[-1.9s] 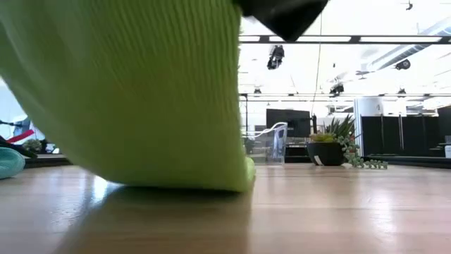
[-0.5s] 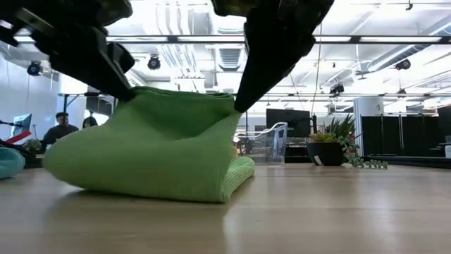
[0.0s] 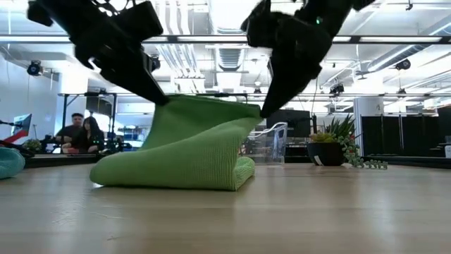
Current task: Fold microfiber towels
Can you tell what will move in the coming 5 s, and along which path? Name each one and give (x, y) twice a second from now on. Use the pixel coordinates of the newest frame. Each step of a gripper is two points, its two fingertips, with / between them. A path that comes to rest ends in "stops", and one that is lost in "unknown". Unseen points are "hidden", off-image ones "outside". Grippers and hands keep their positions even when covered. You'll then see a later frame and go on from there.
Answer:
green microfiber towel: (185, 151) (186, 155) (181, 165) (179, 170) (179, 171) (189, 171) (192, 171) stops
robot's left gripper: (167, 105)/(167, 105) (173, 119)/(173, 119) (171, 148)/(171, 148) (182, 133)/(184, 136) (163, 155)/(164, 152) (152, 162)/(152, 161) (156, 159)/(156, 158) (150, 163)/(150, 162) (135, 168)/(135, 168) (110, 177)/(109, 176) (92, 180)/(91, 180)
robot's right gripper: (264, 117)/(264, 117) (260, 133)/(260, 133) (261, 140)/(261, 140) (241, 124)/(243, 127) (225, 151)/(228, 153) (253, 168)/(255, 169) (231, 146)/(233, 148) (243, 163)/(246, 165) (230, 175)/(234, 178) (213, 158)/(216, 161) (206, 95)/(209, 99)

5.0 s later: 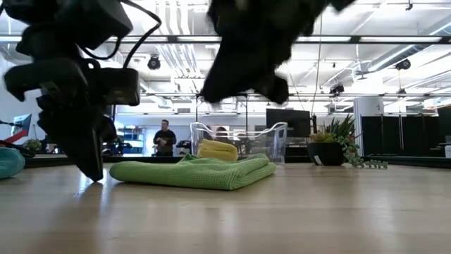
green microfiber towel: (194, 173) (207, 173) (220, 174) (225, 174) (227, 174) stops
robot's left gripper: (92, 180)/(91, 180) (140, 172)/(140, 172) (162, 175)/(162, 174) (140, 159)/(140, 159) (131, 159)/(131, 159) (130, 159)/(130, 159) (153, 133)/(153, 133) (160, 123)/(148, 113) (183, 125)/(144, 137) (199, 151)/(163, 181) (191, 148)/(163, 177)
robot's right gripper: (206, 95)/(209, 99) (274, 87)/(275, 89) (306, 91)/(304, 94) (320, 115)/(292, 114) (321, 188)/(295, 178) (314, 193)/(296, 187) (301, 190)/(299, 190) stops

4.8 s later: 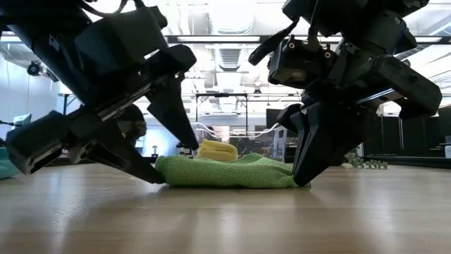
robot's left gripper: (194, 148)/(165, 179) (190, 148)/(172, 164) (159, 178)/(145, 188) (183, 152)/(156, 175) (195, 132)/(177, 154) (185, 152)/(162, 176) (164, 183)/(156, 193) (144, 189)/(144, 189) (153, 184)/(150, 186) (171, 169)/(151, 183) (163, 155)/(149, 164)
robot's right gripper: (301, 192)/(301, 192) (301, 192)/(301, 192) (301, 191)/(301, 191) (302, 191)/(302, 191) (304, 192)/(304, 192) (303, 192)/(303, 192) (304, 192)/(304, 192) (305, 169)/(305, 169) (301, 159)/(301, 159) (300, 158)/(300, 158) (305, 161)/(305, 161)

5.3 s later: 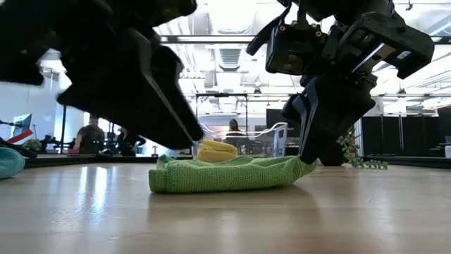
green microfiber towel: (227, 175) (227, 174) (220, 157) (210, 145) (203, 143) (199, 155) (202, 158) (209, 145) (204, 143) (202, 151) (200, 155)
robot's left gripper: (201, 138)/(191, 147) (189, 191)/(184, 205) (190, 152)/(190, 152) (179, 130)/(179, 130) (177, 135)/(177, 135) (154, 159)/(154, 159) (166, 154)/(166, 154) (180, 123)/(180, 123) (177, 120)/(177, 120) (177, 142)/(177, 142) (183, 147)/(183, 147)
robot's right gripper: (305, 161)/(305, 161) (305, 161)/(305, 161) (288, 138)/(288, 138) (275, 123)/(275, 123) (242, 98)/(243, 100) (268, 82)/(268, 84) (226, 150)/(227, 151) (234, 179)/(234, 179) (241, 160)/(241, 160) (255, 109)/(255, 109) (263, 114)/(263, 114)

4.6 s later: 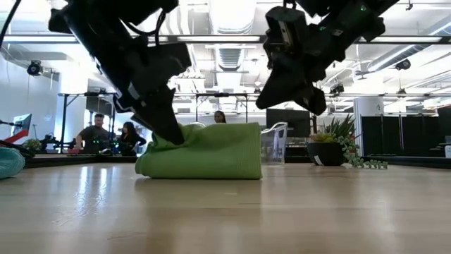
green microfiber towel: (202, 153) (199, 155) (197, 157) (197, 158) (196, 159) (190, 161) (181, 162) (170, 162) (168, 162) stops
robot's left gripper: (180, 143)/(180, 143) (181, 149)/(181, 149) (176, 150)/(180, 151) (174, 119)/(184, 119) (191, 139)/(192, 142) (187, 159)/(188, 163) (182, 158)/(182, 162) (165, 158)/(164, 163) (155, 141)/(160, 142) (180, 173)/(182, 172) (179, 181)/(179, 181)
robot's right gripper: (259, 107)/(259, 107) (260, 115)/(260, 115) (253, 120)/(253, 120) (235, 103)/(235, 103) (224, 125)/(225, 127) (208, 156)/(210, 157) (208, 151)/(210, 151) (220, 158)/(224, 159) (226, 110)/(232, 118) (243, 85)/(249, 97) (267, 68)/(271, 89)

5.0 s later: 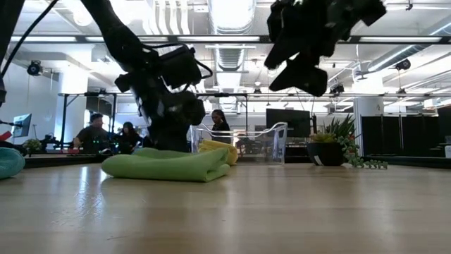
green microfiber towel: (167, 165) (163, 166) (159, 167) (156, 167) (156, 167) (156, 167) (155, 167) (154, 166) (154, 161) (156, 159) (163, 160)
robot's left gripper: (179, 181)/(179, 181) (170, 119)/(170, 119) (147, 107)/(148, 106) (155, 121)/(156, 119) (148, 134)/(146, 131) (137, 169)/(128, 166) (135, 170)/(127, 166) (136, 155)/(129, 151) (135, 163)/(129, 162) (138, 150)/(138, 150) (137, 161)/(137, 161)
robot's right gripper: (267, 68)/(271, 89) (244, 44)/(248, 70) (233, 127)/(247, 149) (220, 133)/(232, 155) (213, 129)/(227, 150) (206, 139)/(220, 156) (200, 152)/(204, 156) (198, 149)/(198, 149) (188, 136)/(189, 137) (195, 142)/(195, 142) (205, 150)/(205, 150)

